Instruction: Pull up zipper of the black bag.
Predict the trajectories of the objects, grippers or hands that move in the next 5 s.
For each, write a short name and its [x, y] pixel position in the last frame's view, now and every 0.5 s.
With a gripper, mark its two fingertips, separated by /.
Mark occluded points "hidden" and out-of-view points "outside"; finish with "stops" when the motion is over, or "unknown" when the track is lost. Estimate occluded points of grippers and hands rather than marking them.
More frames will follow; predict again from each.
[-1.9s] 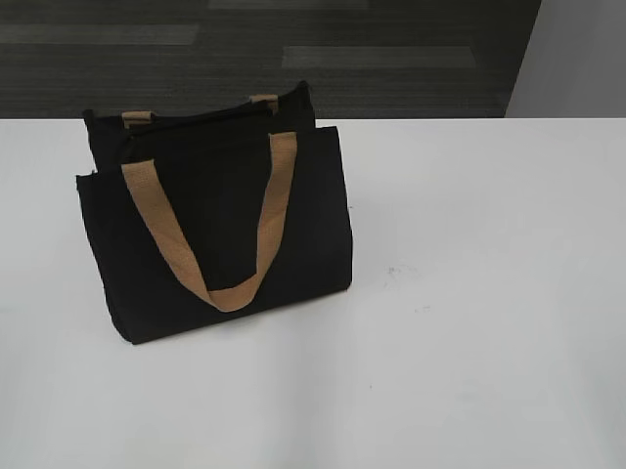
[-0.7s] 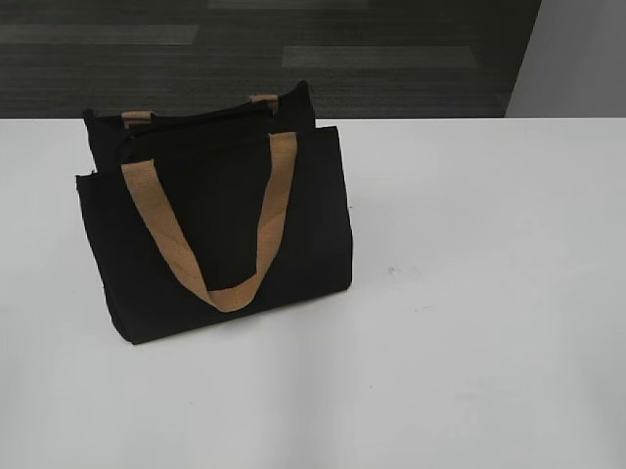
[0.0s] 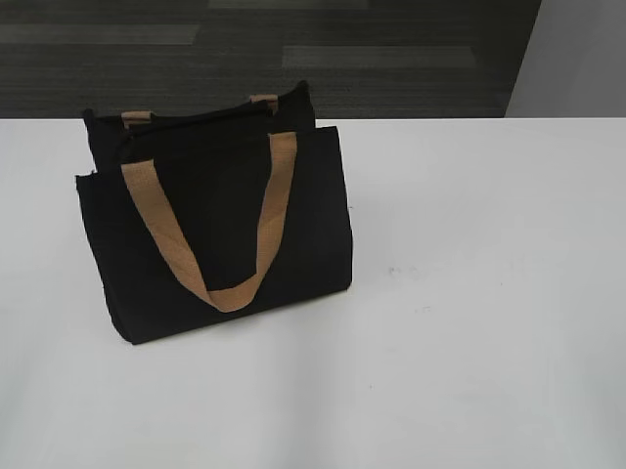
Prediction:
robot's left gripper: outside outside outside outside/[6, 267] outside/[20, 221] [37, 208]/[56, 234] [95, 238]/[111, 270] [113, 231]/[127, 262] [122, 219]/[135, 250] [129, 233]/[134, 243] [118, 206]/[119, 208]

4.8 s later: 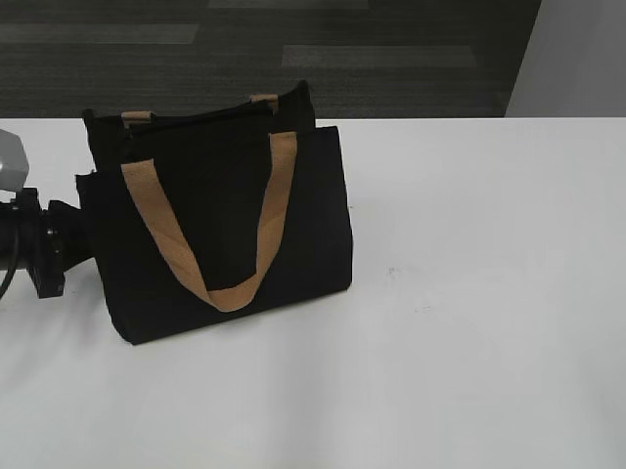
robot's left gripper: [131, 235]/[131, 237] [99, 171]/[100, 173] [40, 78]/[42, 81] [17, 50]/[19, 53] [16, 50]/[18, 53] [17, 55]/[19, 58] [17, 56]/[19, 59] [16, 56]/[18, 59] [16, 56]/[18, 59] [20, 61]/[22, 64] [21, 61]/[23, 63]
robot's right gripper: outside outside outside outside [624, 87]/outside [370, 55]/[400, 9] [131, 120]/[168, 69] [63, 112]/[101, 68] [95, 129]/[129, 96] [91, 131]/[124, 98] [92, 139]/[123, 106]

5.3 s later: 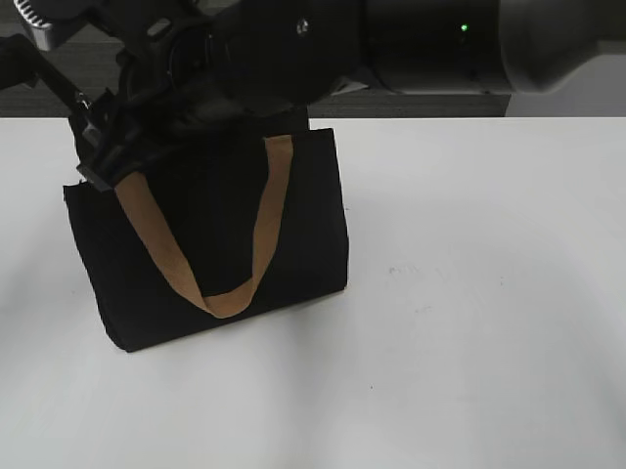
metal zipper pull: [102, 123] [102, 122] [101, 119] [101, 136] [108, 140] [124, 137] [173, 122] [246, 108] [275, 104] [273, 118] [272, 120]
robot's left gripper: [23, 60]/[25, 62] [23, 60]/[25, 62] [23, 60]/[25, 62] [29, 128]/[30, 131] outside outside outside outside outside outside outside/[21, 192]
robot's right gripper: [101, 134]/[132, 102] [109, 145]/[132, 120] [121, 134]/[121, 134] [126, 146]/[126, 146] [131, 147]/[131, 147] [158, 133]/[158, 133] [200, 117]/[200, 117] [274, 103]/[274, 103] [307, 101]/[307, 101] [301, 108]/[318, 87] [298, 101]/[323, 73]

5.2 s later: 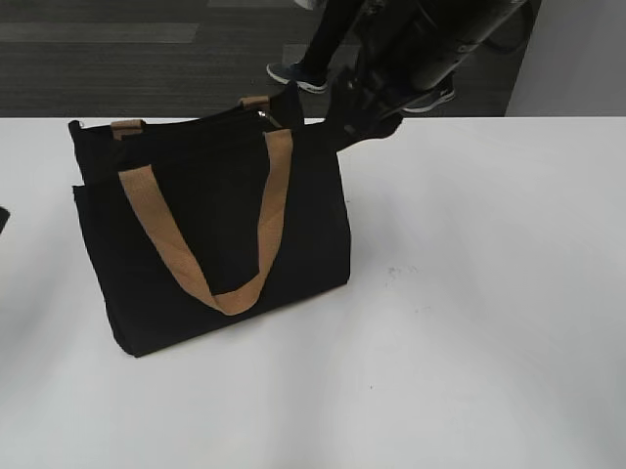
robot's left gripper: outside/[2, 222] outside outside outside outside stops
robot's right gripper: [330, 139]/[351, 110] [450, 120]/[476, 96] [558, 86]/[597, 65] [601, 82]/outside outside outside outside stops

